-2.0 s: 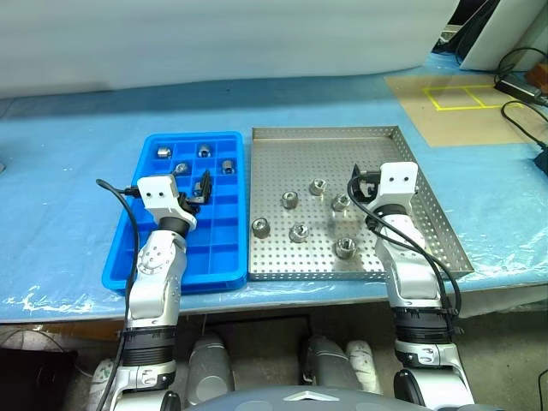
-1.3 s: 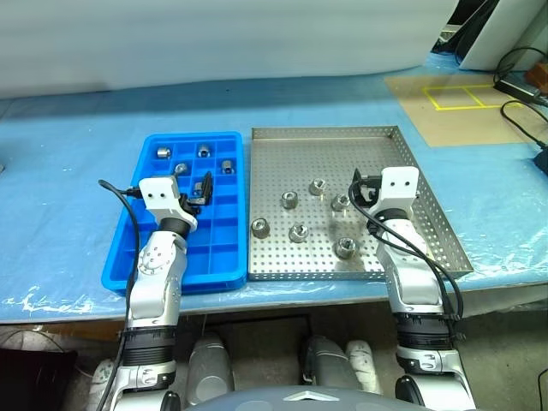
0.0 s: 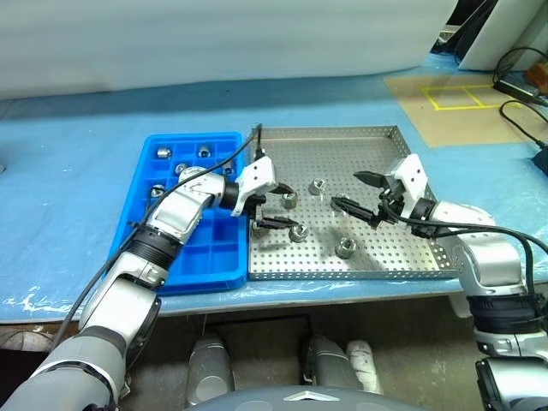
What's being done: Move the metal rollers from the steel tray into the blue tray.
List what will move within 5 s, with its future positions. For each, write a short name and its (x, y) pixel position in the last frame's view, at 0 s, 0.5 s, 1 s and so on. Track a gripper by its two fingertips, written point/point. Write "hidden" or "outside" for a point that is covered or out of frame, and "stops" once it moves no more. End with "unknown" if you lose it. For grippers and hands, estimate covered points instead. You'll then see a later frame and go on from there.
metal roller: (299, 233) (299, 233) (299, 233) (298, 231) (295, 225) (298, 169) (203, 164) (144, 209) (161, 220) (163, 227) (140, 236)
metal roller: (345, 248) (345, 248) (345, 248) (343, 247) (341, 247) (340, 247) (346, 250) (359, 259) (360, 259) (362, 257) (346, 249)
metal roller: (261, 228) (261, 228) (261, 230) (260, 231) (259, 231) (257, 232) (263, 232) (278, 232) (280, 230) (280, 230) (264, 229)
left gripper: (295, 192)/(301, 224) (313, 204)/(309, 237) (306, 218)/(300, 252) (308, 220)/(306, 247) (308, 219)/(304, 238) (312, 160)/(308, 182) (212, 152)/(221, 169) (148, 198)/(164, 209) (164, 209)/(178, 222) (188, 167)/(209, 187) (306, 176)/(313, 204)
right gripper: (330, 199)/(354, 175) (330, 204)/(356, 183) (331, 203)/(359, 182) (334, 204)/(361, 184) (333, 203)/(361, 184) (327, 201)/(355, 182) (260, 192)/(275, 162) (224, 222)/(225, 187) (225, 223)/(227, 187) (250, 211)/(254, 178) (316, 199)/(335, 173)

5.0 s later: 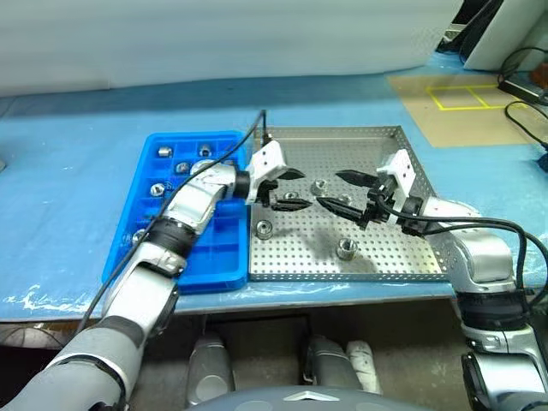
metal roller: (140, 236) hidden (134, 240) (132, 241) (130, 243) hidden hidden hidden hidden hidden (130, 244)
metal roller: (291, 199) (280, 200) (285, 194) (295, 174) (308, 154) (321, 140) (318, 138) (314, 137) (311, 137) (318, 138) (317, 138)
metal roller: (346, 249) (337, 245) (339, 245) (337, 245) (338, 246) (341, 248) (338, 246) (335, 246) (332, 245) (337, 246) (337, 246)
metal roller: (264, 229) (255, 230) (257, 230) (255, 230) (255, 231) (259, 231) (255, 231) stops
metal roller: (343, 203) (331, 199) (334, 200) (331, 200) (332, 201) (335, 202) (331, 200) (328, 199) (326, 199) (332, 200) (331, 199)
metal roller: (319, 187) (307, 185) (310, 186) (308, 186) (309, 186) (313, 187) (308, 186) (305, 185) (302, 185) hidden (308, 186)
left gripper: (306, 176)/(313, 204) (289, 169)/(295, 194) (283, 187)/(291, 211) (279, 185)/(289, 205) (278, 184)/(283, 207) (267, 205)/(256, 233) (271, 211)/(259, 238) (265, 210)/(252, 234) (258, 208)/(245, 230) (310, 204)/(296, 232) (326, 230)/(320, 260)
right gripper: (316, 199)/(335, 173) (330, 206)/(357, 185) (323, 204)/(348, 184) (323, 206)/(348, 186) (321, 210)/(345, 190) (315, 216)/(337, 195) (314, 217)/(337, 195) (318, 221)/(341, 200) (323, 225)/(346, 204) (326, 224)/(349, 205) (378, 182)/(407, 171)

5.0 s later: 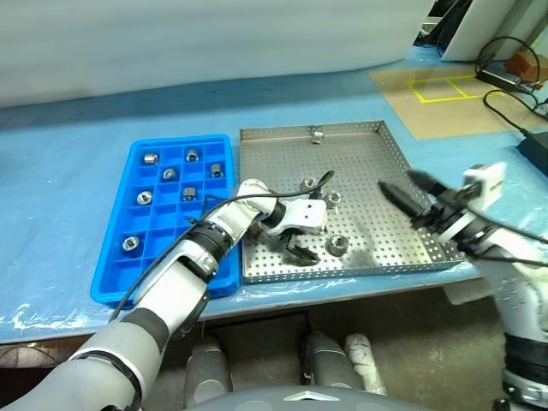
metal roller: (130, 244) (130, 244) (129, 245) (126, 247) hidden hidden hidden hidden (140, 235) (129, 243) (129, 243)
metal roller: (317, 138) (317, 138) (317, 138) (314, 136) (317, 137) (325, 138) (334, 139) (335, 139) (330, 138) (315, 136) (316, 136)
metal roller: (337, 246) (340, 241) (339, 239) (296, 182) (245, 164) (215, 184) (186, 203) (180, 207) (177, 209) (166, 214) (166, 214)
metal roller: (253, 228) hidden hidden (248, 226) (251, 225) (257, 225) (263, 224) (264, 223) (261, 223) hidden hidden
metal roller: (331, 199) hidden hidden (328, 199) hidden hidden hidden hidden (342, 202) (330, 199) (330, 199)
metal roller: (308, 186) (308, 186) (307, 186) (305, 185) (307, 185) (314, 186) (321, 187) (322, 187) (319, 187) hidden hidden
left gripper: (326, 230)/(320, 260) (343, 227)/(345, 253) (346, 229)/(348, 254) (305, 171)/(309, 193) (250, 152)/(263, 167) (217, 169)/(231, 184) (183, 186)/(200, 200) (228, 180)/(244, 195) (310, 165)/(325, 182) (336, 182)/(348, 201) (330, 187)/(335, 206)
right gripper: (378, 182)/(407, 171) (360, 190)/(390, 176) (358, 192)/(389, 178) (349, 179)/(377, 167) (324, 177)/(349, 162) (304, 180)/(326, 162) (284, 183)/(303, 163) (301, 167)/(324, 150) (333, 141)/(362, 129) (357, 158)/(390, 149) (354, 162)/(387, 154)

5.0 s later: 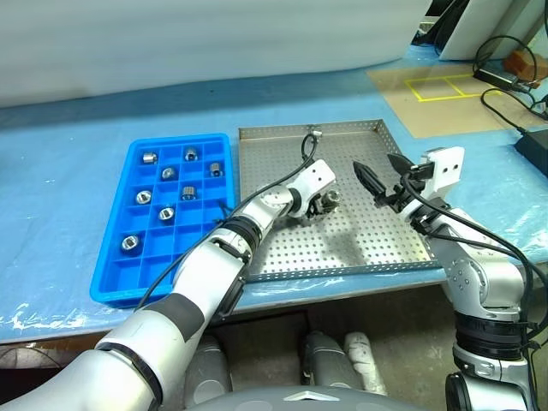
metal roller: (316, 136) (316, 136) (316, 136) (321, 136) (322, 136) (315, 135) (311, 135) (308, 135) (311, 136) (313, 136) (333, 138)
metal roller: (166, 214) (166, 214) (166, 214) (169, 214) (173, 212) hidden hidden hidden hidden (162, 216) (179, 210)
metal roller: hidden hidden (251, 225) (255, 225) (255, 225) (250, 225) (249, 225) (247, 224) (256, 216) (248, 178) (212, 193)
left gripper: (330, 187)/(335, 206) (329, 188)/(335, 206) (319, 164)/(331, 182) (290, 160)/(294, 182) (265, 186)/(253, 210) (259, 214)/(244, 234) (259, 216)/(245, 236) (258, 219)/(246, 237) (267, 210)/(259, 227) (259, 168)/(262, 185) (218, 182)/(228, 197)
right gripper: (354, 162)/(387, 154) (351, 165)/(385, 157) (344, 166)/(376, 158) (335, 169)/(366, 160) (329, 179)/(359, 171) (329, 184)/(359, 177) (330, 185)/(361, 177) (330, 185)/(362, 177) (328, 184)/(359, 177) (312, 163)/(339, 149) (256, 180)/(270, 158)

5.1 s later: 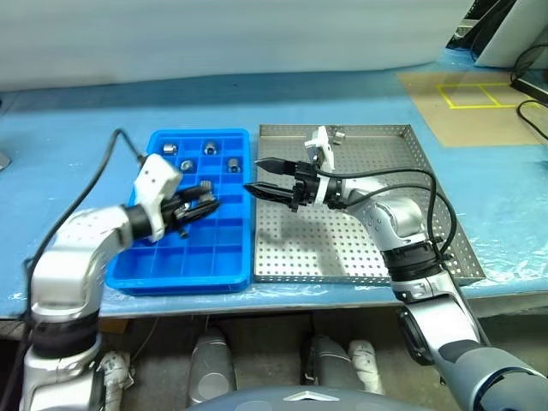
metal roller: (338, 138) (349, 141) (350, 141) (351, 142) hidden hidden hidden hidden (333, 139) stops
metal roller: (183, 208) (193, 202) (194, 202) (195, 203) hidden hidden hidden hidden (181, 207) stops
metal roller: (204, 199) (176, 243) (177, 249) (176, 258) (169, 261) (171, 259) (170, 261) (170, 263) (170, 265) hidden hidden
metal roller: hidden hidden hidden hidden (349, 202) (351, 204) (349, 202) (348, 202) (348, 201) (347, 202) (339, 198)
left gripper: (209, 188)/(219, 203) (181, 232)/(193, 245) (180, 234)/(192, 247) (190, 212)/(209, 230) (233, 170)/(252, 187) (241, 178)/(262, 194) (247, 180)/(267, 196) (255, 183)/(275, 200) (260, 184)/(280, 202) (261, 183)/(281, 200) (255, 182)/(275, 200)
right gripper: (243, 186)/(254, 162) (243, 210)/(247, 183) (252, 215)/(256, 188) (268, 193)/(278, 170) (299, 122)/(329, 113) (292, 114)/(323, 110) (313, 148)/(341, 140) (328, 183)/(354, 171) (336, 203)/(360, 188) (329, 206)/(351, 193) (325, 202)/(344, 190)

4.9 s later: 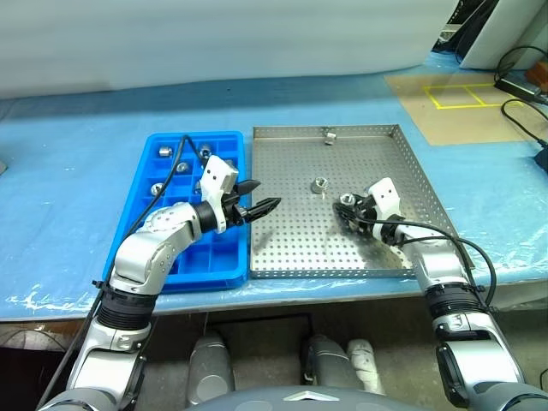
metal roller: (330, 139) (332, 138) (341, 140) (346, 141) (342, 141) (331, 139) (330, 139) (329, 139) (345, 141) hidden hidden
metal roller: (179, 208) hidden (187, 205) (191, 203) hidden hidden hidden (176, 209) (191, 203) hidden hidden
metal roller: hidden (165, 265) (171, 260) (175, 258) (172, 259) (164, 264) (164, 264) (162, 265) (174, 257) stops
metal roller: (347, 201) (292, 188) (241, 189) (236, 202) (234, 205) (225, 206) (225, 206) (224, 207) (237, 204) stops
metal roller: (319, 185) (317, 185) hidden hidden (329, 187) (320, 186) (322, 183) (285, 165) (232, 223) (231, 239) (227, 254)
left gripper: (261, 182)/(282, 199) (216, 189)/(236, 206) (181, 201)/(202, 216) (197, 201)/(219, 216) (221, 194)/(241, 210) (232, 192)/(249, 209) (230, 193)/(247, 210) (200, 188)/(218, 205) (185, 225)/(204, 245) (198, 212)/(219, 230) (213, 190)/(237, 207)
right gripper: (334, 205)/(352, 193) (278, 195)/(295, 180) (228, 195)/(241, 177) (249, 187)/(262, 169) (296, 170)/(314, 153) (304, 176)/(325, 164) (309, 186)/(327, 176) (271, 170)/(287, 157) (219, 236)/(230, 213) (242, 202)/(259, 184) (270, 152)/(294, 140)

